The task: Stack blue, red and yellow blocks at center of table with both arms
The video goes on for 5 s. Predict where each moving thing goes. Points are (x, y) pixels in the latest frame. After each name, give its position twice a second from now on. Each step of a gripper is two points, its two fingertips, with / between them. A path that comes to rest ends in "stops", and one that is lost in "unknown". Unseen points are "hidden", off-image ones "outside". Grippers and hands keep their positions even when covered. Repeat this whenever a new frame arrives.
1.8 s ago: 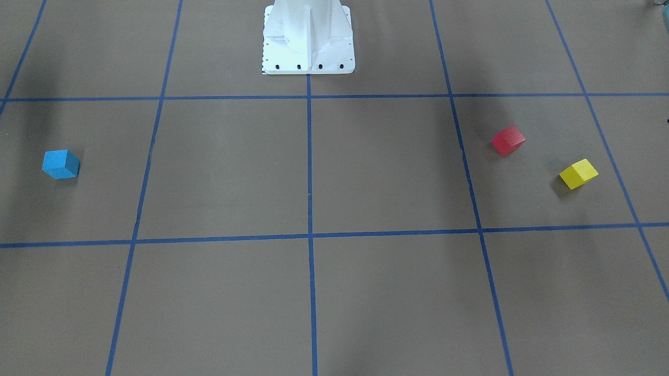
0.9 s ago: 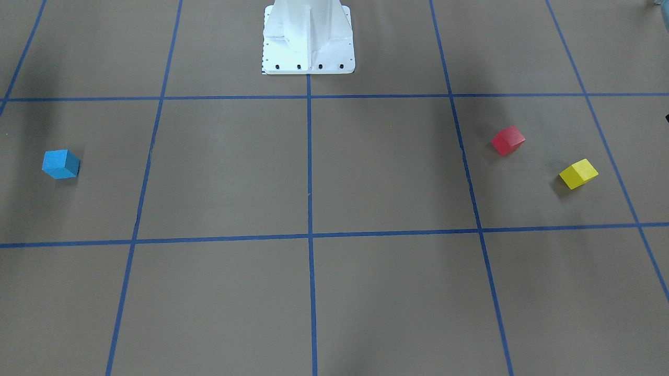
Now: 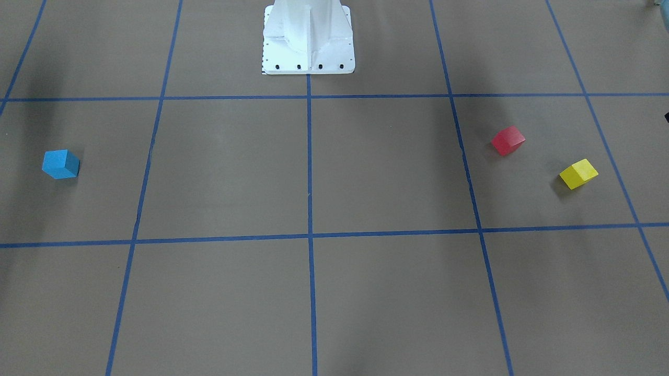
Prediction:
blue block: (61, 164) (61, 164) (61, 164) (61, 164) (61, 164) (61, 164) (69, 166) (136, 173) (226, 167) (276, 165) (297, 168)
robot's right gripper: outside (31, 148)/outside (66, 156)/(28, 161) (71, 160)/(34, 166) (71, 160)/(35, 166) (70, 165)/(44, 169) (76, 167)/(54, 171) (131, 174)/(109, 179) (240, 166)/(217, 168) (309, 167)/(287, 168) (318, 176)/(297, 176)

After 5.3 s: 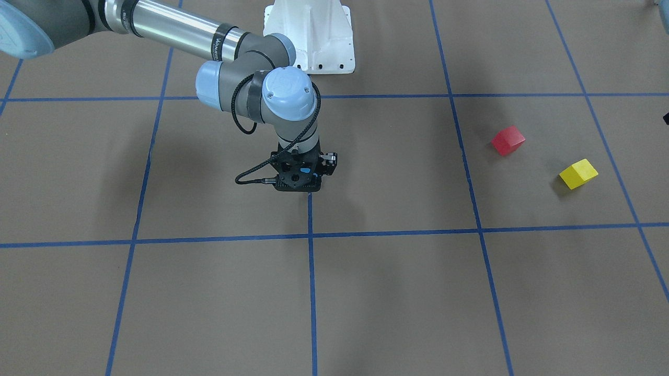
robot's left gripper: outside/(667, 121) outside/(667, 121) outside/(667, 121) outside/(667, 121) outside/(667, 121) outside/(667, 121) outside/(659, 124) (639, 137)/(605, 141) (566, 136)/(537, 146) (525, 130)/(499, 141) (522, 130)/(495, 141)
robot's right gripper: (318, 178)/(297, 178) (318, 179)/(297, 178) (319, 178)/(298, 178) (319, 177)/(298, 178) (318, 178)/(297, 179) (320, 178)/(299, 179) (326, 176)/(291, 179) (309, 177)/(272, 180) (253, 174)/(214, 176) (214, 176)/(175, 178) (198, 178)/(159, 176)

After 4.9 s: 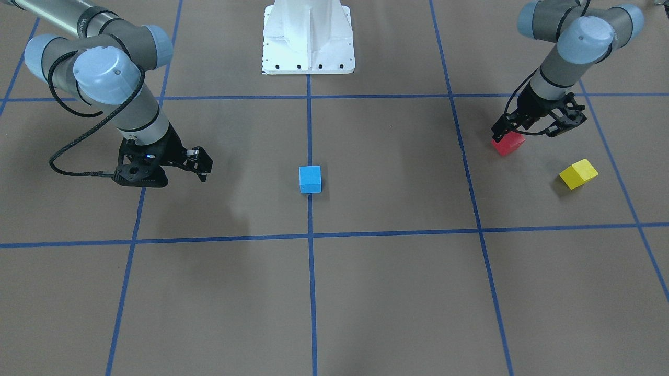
red block: (508, 141) (506, 142) (503, 143) (455, 139) (402, 138) (361, 148) (332, 159) (312, 172) stops
robot's left gripper: (522, 129)/(496, 141) (521, 132)/(494, 144) (513, 137)/(492, 146) (484, 138)/(468, 144) (403, 131)/(383, 136) (353, 152)/(330, 153) (331, 172)/(308, 173) (322, 172)/(300, 174) stops
robot's right gripper: (202, 178)/(163, 177) (189, 181)/(150, 178) (167, 185)/(127, 180) (132, 191)/(94, 182) (91, 204)/(51, 194) (54, 200)/(10, 194) stops

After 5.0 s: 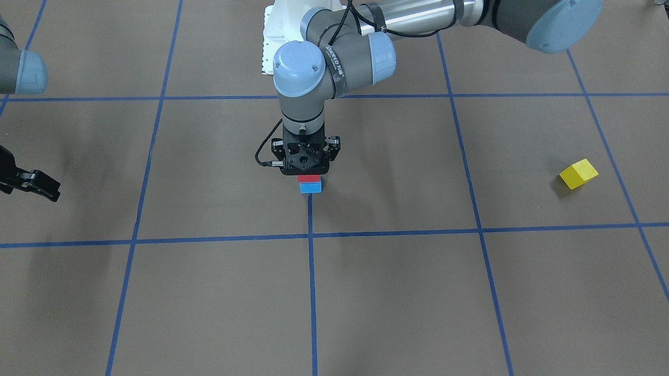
robot's left gripper: (319, 169)/(297, 169) (319, 169)/(298, 169) (319, 170)/(298, 170) (320, 171)/(298, 171) (321, 171)/(299, 171) (321, 171)/(299, 171) (321, 170)/(298, 171) (322, 170)/(296, 170) (329, 167)/(290, 168) (379, 152)/(337, 152) (495, 152)/(453, 150)

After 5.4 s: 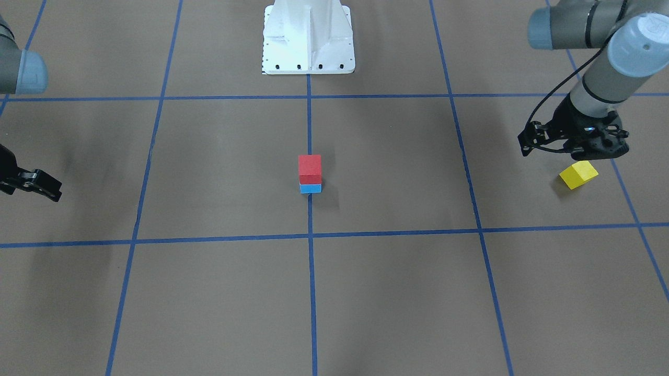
yellow block: (578, 173) (578, 173) (578, 173) (578, 173) (578, 173) (564, 177) (545, 179) (457, 169) (369, 158) (330, 157) (319, 161)
robot's left gripper: (563, 151)/(524, 154) (594, 164)/(561, 170) (597, 168)/(567, 177) (597, 170)/(569, 180) (597, 170)/(570, 181) (587, 170)/(566, 179) (556, 176)/(541, 183) (477, 165)/(457, 168) (374, 152)/(350, 152) (326, 160)/(302, 161) (320, 165)/(297, 166)

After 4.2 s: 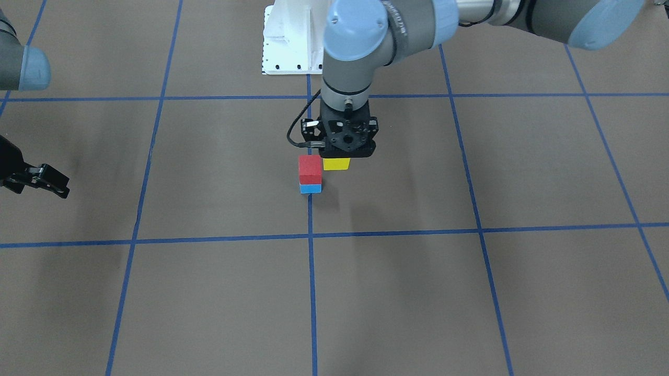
yellow block: (337, 155) (326, 158) (315, 162) (310, 163) stops
robot's left gripper: (348, 155)/(324, 156) (322, 162)/(299, 163) (321, 165)/(297, 166) (321, 165)/(298, 166) (321, 163)/(298, 165) (320, 162)/(297, 163) (320, 162)/(297, 163) (320, 162)/(297, 163) (320, 161)/(297, 162) (322, 160)/(296, 162) (328, 156)/(288, 158)

